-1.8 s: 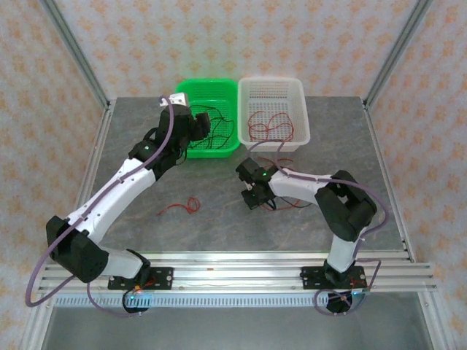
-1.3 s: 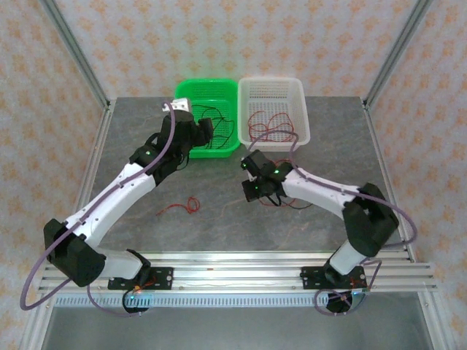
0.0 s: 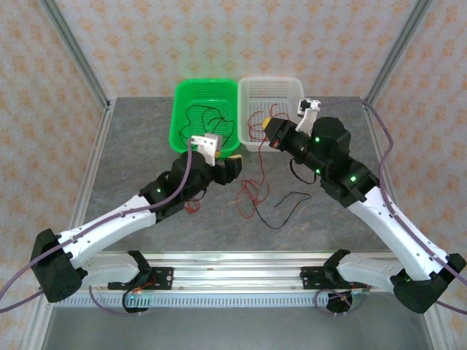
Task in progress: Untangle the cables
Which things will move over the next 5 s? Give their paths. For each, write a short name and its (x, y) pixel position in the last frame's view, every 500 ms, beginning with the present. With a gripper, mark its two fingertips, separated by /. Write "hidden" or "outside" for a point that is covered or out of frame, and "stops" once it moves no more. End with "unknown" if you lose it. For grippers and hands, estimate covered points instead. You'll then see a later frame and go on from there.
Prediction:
red cable: (262, 154) (270, 139) (282, 109) (291, 83) (295, 70) (288, 87) (285, 112) (282, 125) (279, 128) stops
robot's left gripper: (220, 150)/(239, 156) (233, 161)/(252, 169) (231, 165)/(250, 172) (228, 168)/(247, 175) (222, 168)/(241, 174) (221, 168)/(240, 173) (219, 168)/(238, 173) (216, 169)/(235, 173) (215, 170)/(234, 173) (213, 174)/(232, 176) (216, 185)/(234, 186)
robot's right gripper: (266, 121)/(266, 121) (276, 111)/(276, 111) (288, 69)/(288, 69) (298, 33)/(298, 33) (297, 25)/(297, 25) (288, 45)/(288, 45) (277, 84)/(277, 84) (276, 107)/(276, 107) (270, 116)/(279, 116) (266, 116)/(277, 117) (269, 113)/(281, 114)

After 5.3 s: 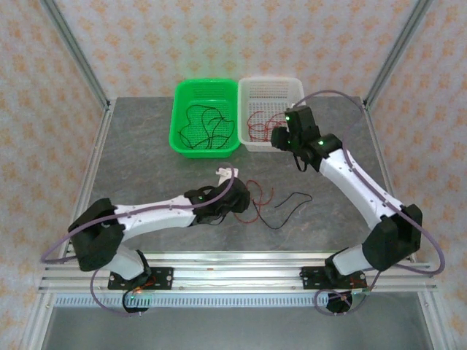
red cable: (252, 202) (252, 202) (252, 202) (254, 198) (255, 190) (258, 170) (263, 139) (267, 126) (269, 127) stops
robot's left gripper: (230, 193)/(245, 195) (252, 189)/(263, 189) (255, 194)/(264, 195) (258, 194)/(259, 194) (265, 175)/(265, 175) (267, 158)/(267, 158) (266, 108)/(266, 108) (272, 96)/(272, 96) (274, 111)/(274, 111) (266, 114)/(280, 119) (261, 114)/(279, 121)
robot's right gripper: (277, 135)/(289, 136) (287, 153)/(299, 155) (294, 154)/(306, 156) (297, 153)/(310, 156) (294, 160)/(306, 163) (289, 166)/(300, 169) (292, 175)/(303, 179) (293, 175)/(304, 179) (295, 177)/(306, 180) stops

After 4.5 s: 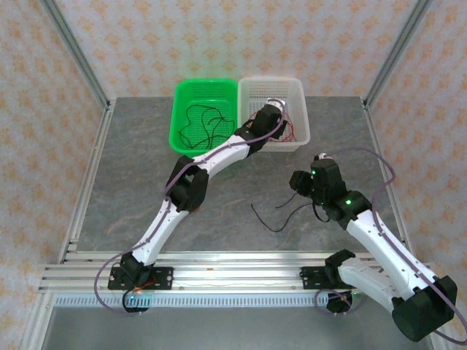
black cable: (283, 211) (283, 211) (283, 211) (283, 211) (283, 211) (283, 211) (284, 211) (283, 211) (283, 201) (275, 174) (265, 141)
robot's left gripper: (266, 114)/(280, 119) (261, 114)/(279, 121) (254, 107)/(274, 113) (239, 106)/(261, 110) (236, 120)/(257, 124) (228, 126)/(250, 130) (227, 129)/(248, 133) (223, 131)/(244, 135) (213, 135)/(234, 138) (203, 141)/(224, 142) (189, 142)/(209, 141)
robot's right gripper: (295, 177)/(306, 181) (296, 177)/(307, 181) (291, 180)/(302, 184) (291, 191)/(302, 195) (301, 206)/(311, 213) (302, 203)/(310, 210) (303, 202)/(308, 206) (305, 200)/(305, 200) (294, 180)/(294, 180) (281, 156)/(281, 156) (274, 115)/(274, 115)

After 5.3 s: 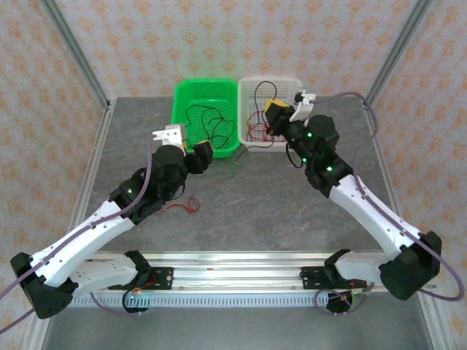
black cable: (259, 120) (236, 110) (218, 115) (209, 122) (208, 126) stops
robot's left gripper: (185, 144)/(206, 142) (183, 148)/(203, 145) (183, 151)/(203, 148) (183, 154)/(203, 151) (175, 159)/(194, 152) (143, 184)/(157, 174) (153, 212)/(164, 204) (180, 208)/(189, 204) (185, 203)/(192, 200) (185, 203)/(190, 201) (188, 199)/(188, 199)
robot's right gripper: (269, 101)/(269, 101) (243, 89)/(243, 89) (220, 94)/(220, 94) (207, 107)/(207, 107) (201, 114)/(209, 116) (206, 116)/(215, 118) (232, 134)/(242, 135) (244, 148)/(255, 149) (250, 149)/(261, 150) (253, 150)/(263, 152) (254, 151)/(265, 152)

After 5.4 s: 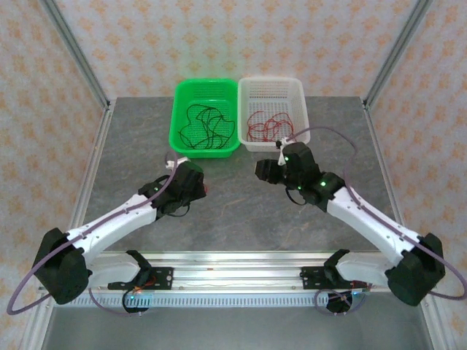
red cable: (196, 191) (210, 186) (225, 181) (228, 178) (229, 177) (231, 175) (229, 172) (210, 167) (209, 167) (212, 165) (212, 164)
robot's left gripper: (197, 186)/(197, 186) (216, 178)/(216, 178) (228, 174)/(228, 174) (230, 171)/(230, 171) (231, 171)/(231, 171) (226, 169)/(226, 169) (210, 159)/(210, 159) (203, 160)/(203, 160) (207, 158)/(207, 158) (211, 155)/(211, 155) (210, 155)/(211, 155)
robot's right gripper: (258, 166)/(269, 166) (256, 180)/(264, 176) (244, 182)/(251, 180) (242, 175)/(248, 175) (242, 174)/(245, 174) (247, 172)/(247, 172) (269, 176)/(269, 176) (295, 169)/(295, 169) (250, 171)/(261, 174) (220, 164)/(232, 165) (223, 160)/(230, 161)

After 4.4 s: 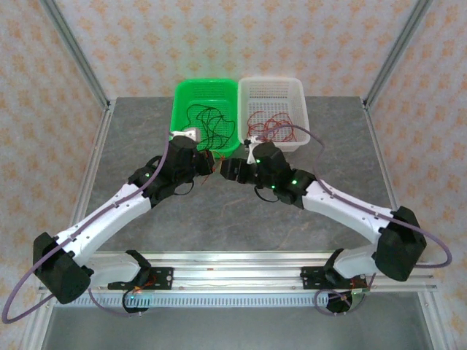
red cable: (212, 166) (212, 164) (220, 157) (254, 148) (256, 145) (247, 167) (241, 184) (241, 181) (237, 174) (240, 171) (245, 156)
robot's left gripper: (210, 156)/(210, 156) (211, 155)/(211, 155) (202, 153)/(202, 153) (188, 154)/(188, 154) (200, 161)/(203, 161) (228, 157)/(232, 158) (244, 160)/(252, 165) (248, 168)/(248, 168) (242, 154)/(242, 154) (247, 155)/(247, 155) (242, 139)/(242, 139)
robot's right gripper: (222, 166)/(234, 167) (221, 161)/(230, 161) (243, 155)/(243, 155) (283, 139)/(283, 139) (277, 131)/(277, 131) (263, 147)/(263, 147) (255, 166)/(255, 166) (255, 167)/(255, 167) (256, 161)/(256, 161) (258, 157)/(258, 157) (257, 164)/(269, 156)

